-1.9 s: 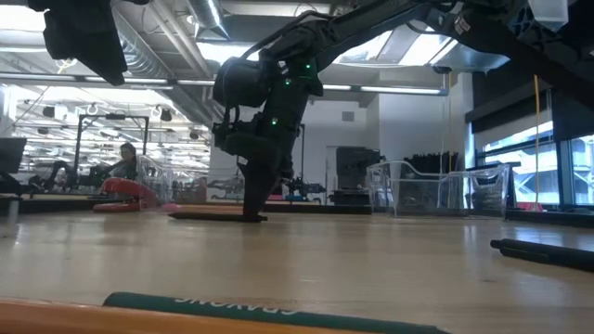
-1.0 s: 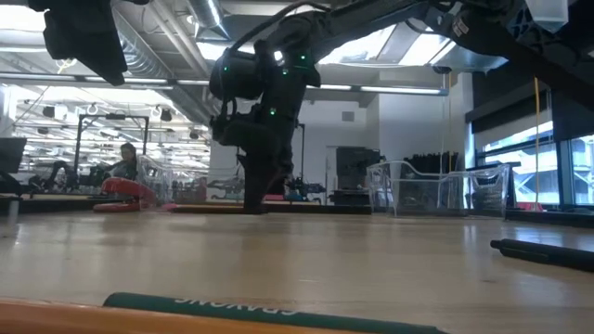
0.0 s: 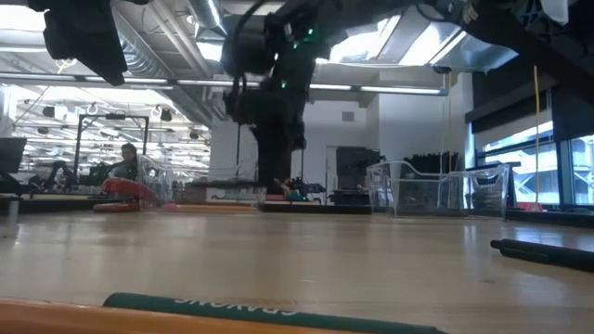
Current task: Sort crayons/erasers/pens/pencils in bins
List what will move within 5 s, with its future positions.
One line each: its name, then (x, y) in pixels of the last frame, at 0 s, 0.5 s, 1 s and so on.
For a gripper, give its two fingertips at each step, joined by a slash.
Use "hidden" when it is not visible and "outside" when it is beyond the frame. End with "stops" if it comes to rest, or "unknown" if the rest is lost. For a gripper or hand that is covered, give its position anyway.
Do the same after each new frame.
black pen: (235, 185) (267, 142) (311, 114) (362, 99) (408, 133) (424, 167) (425, 179) (426, 190) (429, 212) stops
robot's left gripper: (120, 85)/(122, 75) (121, 85)/(122, 75) (127, 85)/(129, 75) (183, 75)/(186, 66) (225, 53)/(228, 42) (227, 55)/(231, 45) (239, 44)/(243, 34) (239, 44)/(243, 34) (238, 44)/(243, 34) (236, 40)/(239, 28) (138, 42)/(140, 23)
robot's right gripper: (264, 183)/(266, 184) (297, 139)/(298, 139) (338, 110)/(340, 110) (385, 92)/(387, 91) (436, 125)/(437, 124) (441, 165)/(441, 164) (446, 178)/(446, 177) (441, 178)/(442, 177) (440, 178)/(441, 176) (438, 157)/(443, 156) (406, 78)/(407, 84)

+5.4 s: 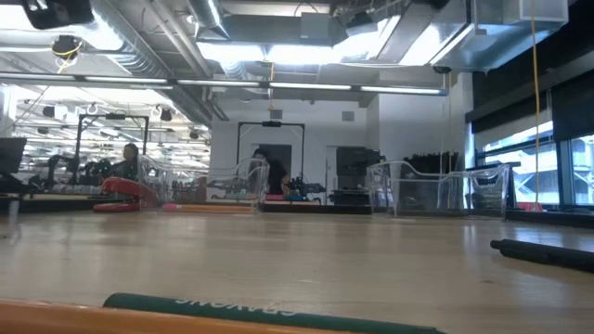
orange pencil with pink eraser: (167, 321) (167, 321) (167, 321) (167, 321) (167, 321) (213, 315) (258, 309) (255, 286) (219, 252) (182, 206) (159, 124)
green crayon: (273, 316) (273, 316) (273, 316) (273, 316) (273, 316) (278, 305) (284, 293) (289, 285) (294, 278) (298, 274) (296, 279)
robot's left gripper: (85, 11)/outside outside outside stops
robot's right gripper: outside outside outside outside/(590, 197) outside outside outside outside/(479, 322) (482, 327)/(472, 320) (353, 217)/(352, 217) (269, 115)/(272, 117)

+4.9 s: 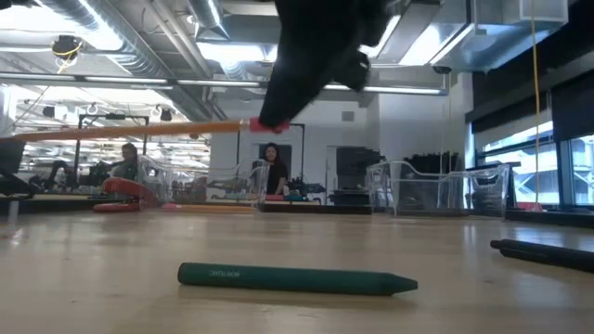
orange pencil with pink eraser: (150, 131) (191, 98) (215, 99) (211, 114) (207, 129) (202, 144) (200, 209) stops
robot's left gripper: outside outside (114, 35)/(113, 25) (151, 55)/(156, 50) (154, 57)/(159, 53) (154, 57)/(159, 53) (149, 61)/(155, 57) (120, 62)/(122, 54) (72, 29)/(63, 13) outside outside
robot's right gripper: (270, 127)/(272, 130) (253, 96)/(255, 97) (261, 102)/(262, 102) (250, 134)/(251, 133) (246, 150)/(247, 149) (246, 150)/(247, 149) (254, 136)/(257, 134) (274, 79)/(276, 82) outside/(327, 1) outside outside/(555, 14)

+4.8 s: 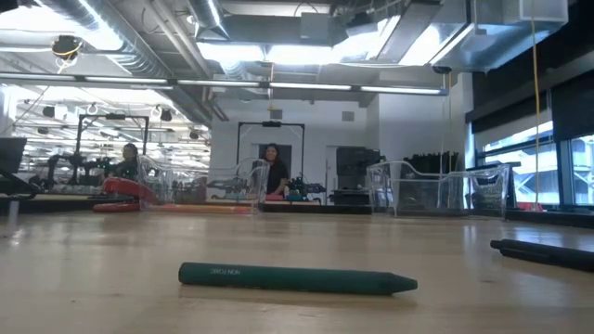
green crayon: (296, 279) (296, 279) (296, 279) (296, 279) (297, 278) (290, 277) (289, 272) (287, 267) (284, 264) stops
robot's right gripper: outside outside/(439, 37) (343, 150)/(335, 164) (322, 188)/(314, 195) (320, 271)/(311, 261) (356, 293)/(346, 278) (372, 307)/(364, 297) (349, 294)/(348, 292) (314, 269)/(314, 269) (340, 239)/(341, 239) (322, 139)/(323, 139)

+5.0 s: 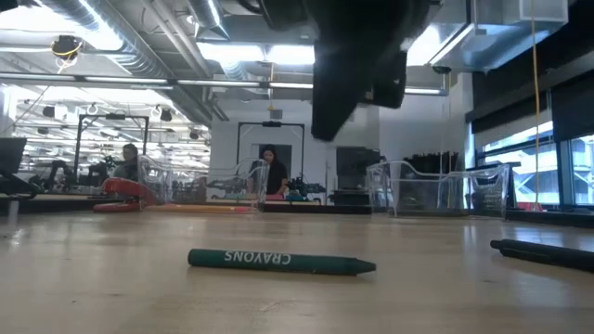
robot's right gripper: (322, 139)/(323, 139) (323, 135)/(329, 148) (325, 220)/(334, 233) (308, 226)/(307, 225) (317, 272)/(312, 262) (330, 307)/(326, 298) (329, 304)/(329, 301) (320, 298)/(320, 296) (317, 264)/(318, 262) stops

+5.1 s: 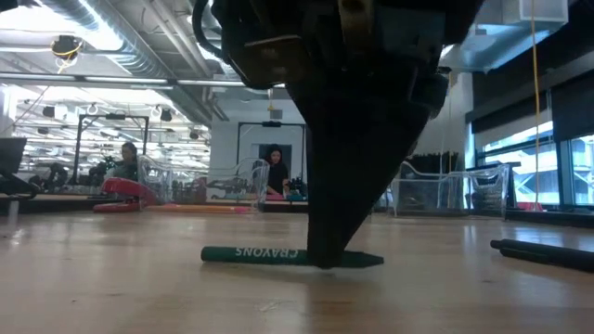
green crayon: (291, 257) (278, 212) (288, 173) (318, 118) (352, 76) hidden hidden hidden hidden hidden hidden
robot's right gripper: (319, 259)/(321, 258) (305, 214)/(307, 215) (313, 177)/(315, 178) (336, 128)/(337, 131) (396, 64)/(396, 67) outside outside outside outside outside outside

